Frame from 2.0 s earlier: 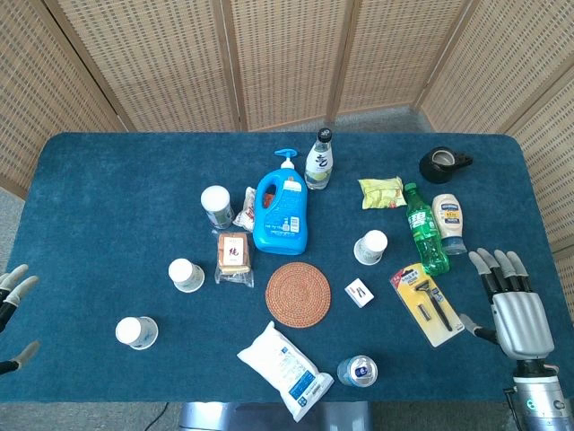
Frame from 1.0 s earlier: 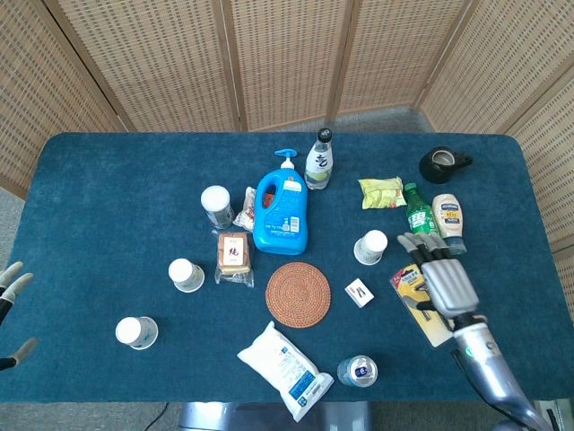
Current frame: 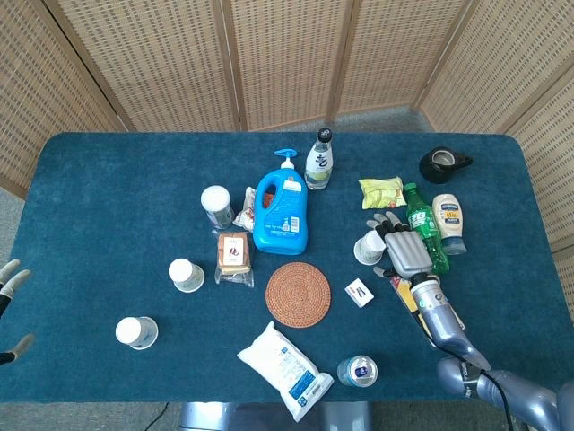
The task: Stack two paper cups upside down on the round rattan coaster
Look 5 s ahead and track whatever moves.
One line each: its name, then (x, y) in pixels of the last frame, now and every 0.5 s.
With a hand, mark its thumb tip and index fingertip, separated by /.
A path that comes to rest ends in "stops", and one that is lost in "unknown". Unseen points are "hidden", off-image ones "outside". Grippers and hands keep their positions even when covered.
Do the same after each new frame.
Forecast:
white paper cup: (370, 248) (371, 253) (357, 262) (335, 281) (311, 291) (302, 290) stops
left robot hand: (33, 335)/(30, 271) (32, 335)/(30, 271) (36, 337)/(33, 273) (39, 338)/(37, 274) (40, 338)/(38, 275) (39, 337)/(38, 274) (39, 337)/(38, 274) (39, 338)/(38, 275) (40, 338)/(39, 274) (48, 337)/(48, 274) (92, 354)/(103, 296)
right robot hand: (374, 268)/(367, 223) (374, 267)/(370, 236) (360, 276)/(353, 245) (340, 294)/(330, 263) (316, 304)/(305, 275) (308, 303)/(295, 272) (312, 300)/(294, 262) (335, 279)/(317, 237) (414, 249)/(411, 198) (473, 277)/(478, 223) (484, 290)/(495, 236)

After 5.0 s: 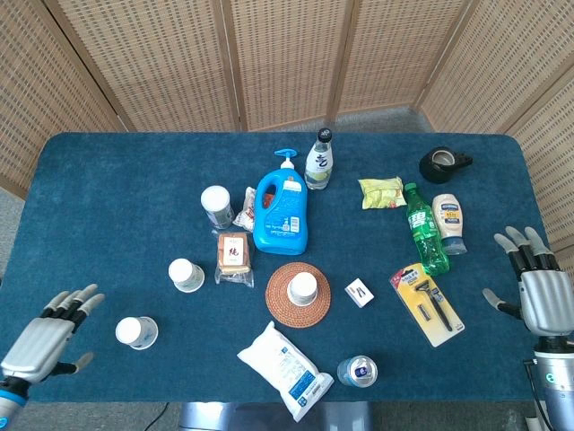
white paper cup: (137, 332) (137, 332) (137, 332) (137, 330) (138, 320) (151, 279) (170, 268) (172, 270) (177, 270) (186, 275) (186, 275)
left robot hand: (92, 354)/(103, 296) (120, 350)/(138, 295) (132, 350)/(151, 298) (135, 342)/(147, 315) (135, 332)/(146, 305) (148, 293)/(159, 265) (168, 281)/(179, 254) (170, 283)/(180, 256) (173, 282)/(185, 250) (171, 285)/(187, 237) (168, 290)/(184, 247)

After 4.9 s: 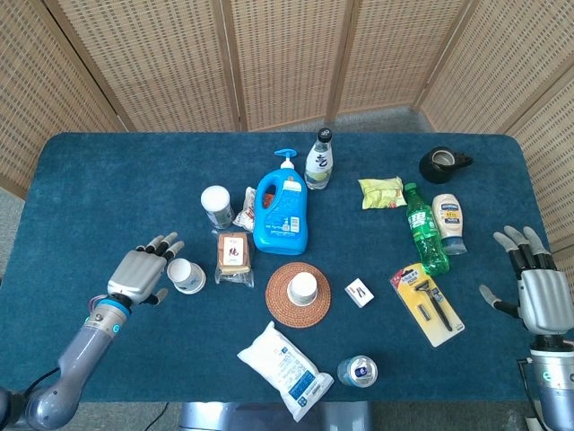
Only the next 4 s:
white paper cup: (186, 275) (185, 275) (185, 280) (209, 275) (248, 273) (283, 277) (299, 280) (302, 279) (303, 284)
white paper cup: (187, 277) (187, 277) (186, 281) (212, 277) (251, 275) (285, 278) (300, 281) (303, 281) (303, 286)
left robot hand: (166, 289)/(183, 243) (173, 293)/(188, 258) (175, 291)/(187, 264) (198, 286)/(211, 257) (236, 284)/(251, 253) (272, 286)/(287, 256) (287, 289)/(303, 259) (292, 287)/(310, 256) (284, 287)/(308, 244)

